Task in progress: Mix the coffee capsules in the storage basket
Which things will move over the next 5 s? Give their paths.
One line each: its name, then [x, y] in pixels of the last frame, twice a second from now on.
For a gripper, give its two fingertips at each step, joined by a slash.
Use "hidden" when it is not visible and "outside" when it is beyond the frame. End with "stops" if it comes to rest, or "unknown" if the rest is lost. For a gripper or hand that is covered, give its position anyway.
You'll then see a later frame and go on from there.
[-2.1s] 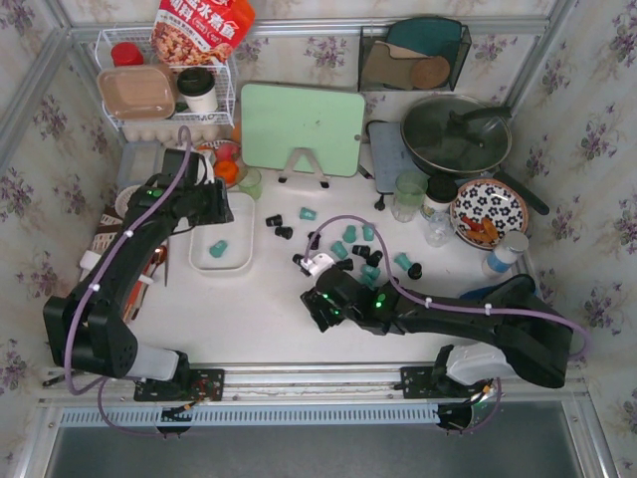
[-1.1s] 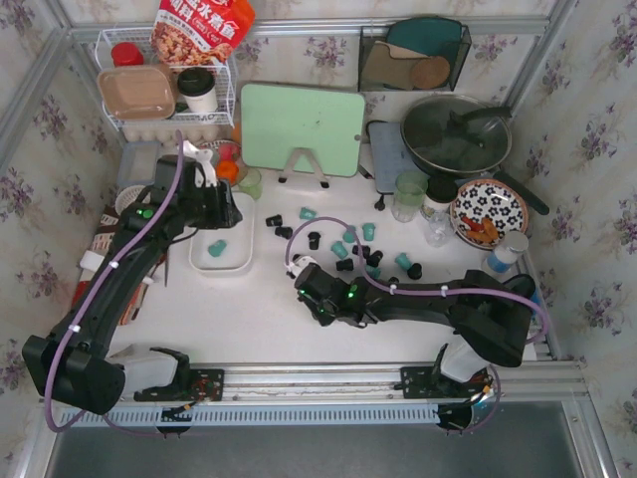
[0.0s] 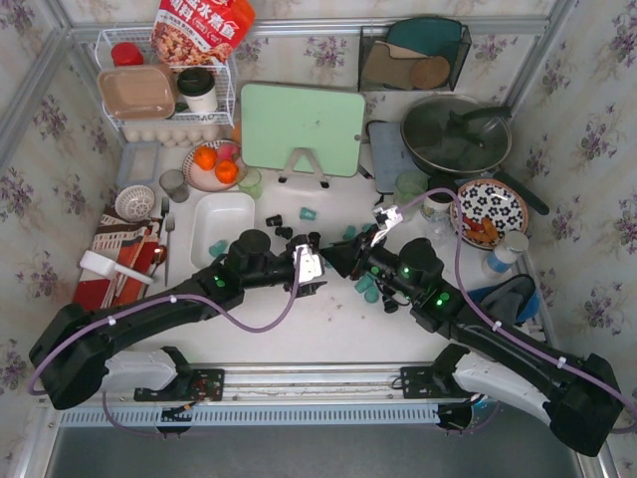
teal coffee capsule: [371, 294] [371, 294] [371, 294] [371, 294] [371, 294] [371, 294] [371, 294] [371, 294] hidden hidden [339, 268]
robot's left gripper: [322, 253]/[327, 282] [333, 248]/[336, 276] [338, 253]/[340, 281] [335, 254]/[338, 279] [334, 254]/[337, 272] [326, 251]/[331, 268] [265, 215]/[279, 224] [227, 229]/[250, 232] [236, 227]/[262, 234] [267, 229]/[289, 245] [315, 257]/[323, 293]
robot's right gripper: [322, 249]/[328, 245] [328, 260]/[334, 256] [326, 258]/[331, 254] [323, 260]/[329, 256] [323, 256]/[329, 253] [318, 255]/[327, 250] [332, 245]/[344, 242] [361, 277]/[375, 275] [364, 289]/[377, 286] [363, 283]/[370, 281] [339, 259]/[347, 256]

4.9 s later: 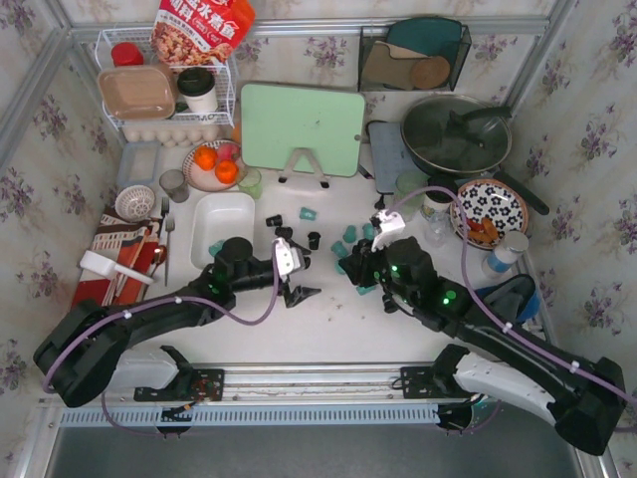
teal coffee capsule: [342, 267] [321, 274] [316, 276] [309, 256] [285, 241] [242, 235] hidden hidden hidden hidden hidden
robot's left gripper: [312, 254]/[321, 289] [321, 257]/[327, 294] [321, 261]/[325, 285] [320, 262]/[323, 277] [259, 223]/[271, 229] [213, 237]/[237, 234] [223, 227]/[250, 228] [229, 227]/[256, 230] stops
robot's right gripper: [341, 260]/[349, 257] [321, 267]/[327, 264] [316, 270]/[322, 266] [316, 266]/[325, 261] [349, 253]/[365, 252] [379, 269]/[395, 275] [385, 287]/[400, 291] [372, 291]/[393, 293] [377, 299]/[392, 300] [363, 295]/[383, 292] [376, 306]/[394, 303]

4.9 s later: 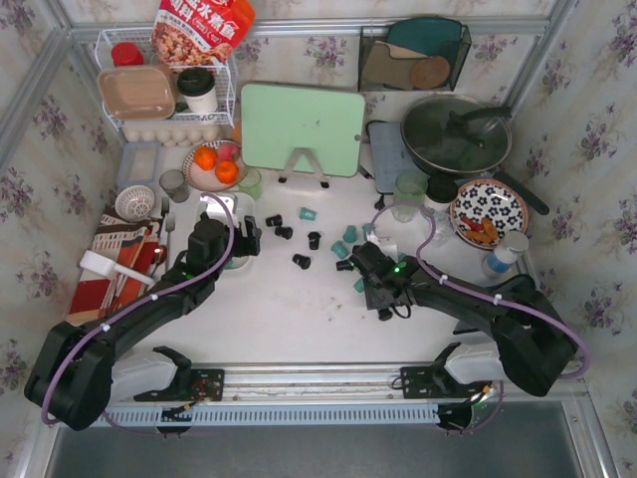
black coffee capsule: [385, 313] [381, 314] hidden [336, 270] [322, 278] [316, 281] [314, 279] [303, 258] hidden hidden hidden
robot's left gripper: [234, 228]/[260, 231] [237, 228]/[263, 231] [261, 229]/[286, 240] [314, 253]/[323, 288] [325, 265]/[329, 303] [327, 267]/[330, 299] [326, 271]/[328, 289] [316, 253]/[322, 271] [242, 228]/[258, 233] [223, 233]/[255, 236] [227, 231]/[258, 234]
robot's right gripper: [375, 302]/[394, 299] [374, 310]/[385, 310] [356, 287]/[366, 287] [329, 266]/[337, 264] [315, 277]/[322, 273] [310, 279]/[316, 275] [310, 276]/[316, 273] [328, 255]/[341, 251] [349, 281]/[368, 274] [352, 289]/[371, 279] [347, 280]/[368, 273]

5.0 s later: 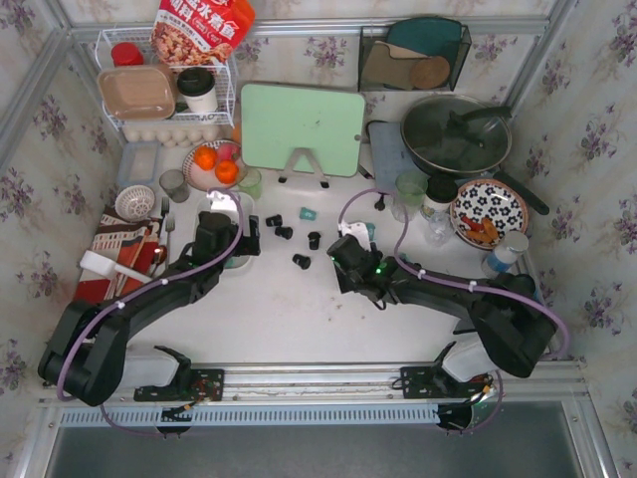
robot's left gripper: [227, 231]/[258, 234] [230, 231]/[261, 235] [235, 231]/[265, 237] [264, 232]/[290, 248] [314, 257]/[321, 294] [320, 260]/[324, 295] [319, 264]/[323, 292] [317, 264]/[321, 282] [264, 224]/[276, 234] [230, 229]/[252, 234] [227, 227]/[255, 231]
robot's right gripper: [347, 279]/[367, 273] [353, 276]/[367, 278] [354, 280]/[367, 282] [349, 268]/[360, 269] [325, 262]/[335, 261] [302, 279]/[311, 276] [304, 276]/[314, 273] [304, 276]/[318, 272] [339, 265]/[367, 262] [358, 267]/[387, 271] [359, 265]/[383, 270]

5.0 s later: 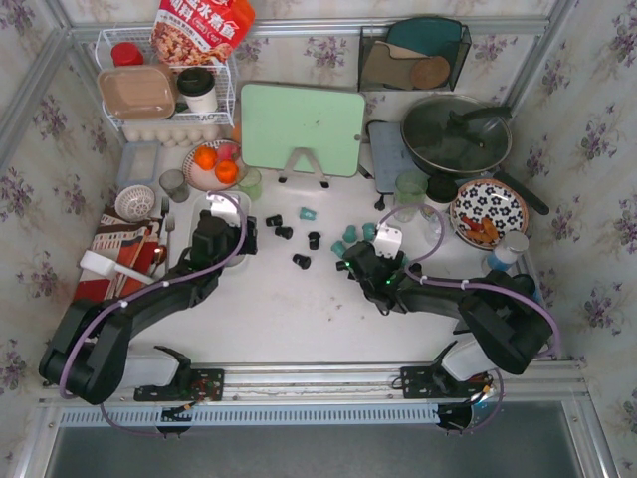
teal coffee capsule: hidden hidden hidden [351, 270] [348, 271] [345, 272] [344, 271] [342, 268] [295, 227] hidden hidden
robot's left gripper: [228, 226]/[256, 231] [248, 226]/[274, 237] [281, 232]/[301, 259] [303, 234]/[318, 261] [318, 249]/[326, 274] [338, 262]/[340, 285] [344, 270]/[345, 286] [345, 273]/[346, 280] [300, 230]/[305, 235] [225, 225]/[232, 223] [214, 229]/[238, 224]
robot's right gripper: [359, 265]/[383, 270] [362, 266]/[380, 270] [353, 260]/[371, 258] [344, 273]/[357, 257] [338, 277]/[347, 258] [331, 282]/[339, 263] [327, 282]/[335, 263] [328, 282]/[340, 256] [346, 257]/[380, 233] [346, 258]/[378, 255] [330, 269]/[358, 268]

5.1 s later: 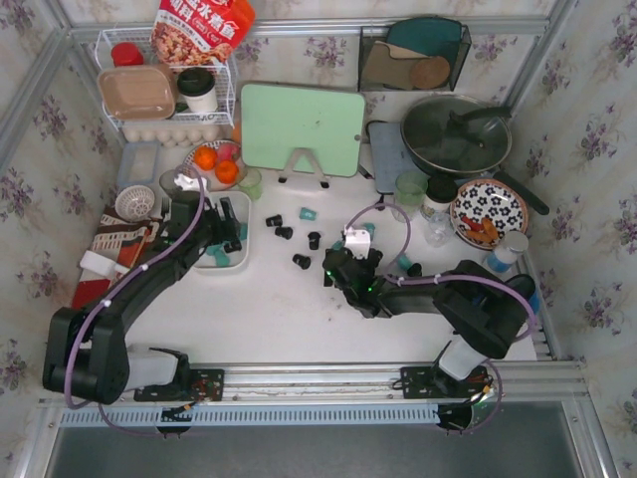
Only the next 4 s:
robot's left gripper: [214, 229]/[239, 226] [216, 232]/[243, 230] [219, 235]/[250, 233] [249, 233]/[277, 232] [312, 260]/[330, 277] [312, 247]/[328, 265] [337, 260]/[349, 278] [348, 258]/[359, 274] [361, 264]/[364, 268]
robot's right gripper: [331, 268]/[357, 268] [338, 260]/[355, 260] [337, 260]/[353, 258] [348, 260]/[363, 249] [355, 256]/[372, 242] [342, 267]/[355, 252] stops

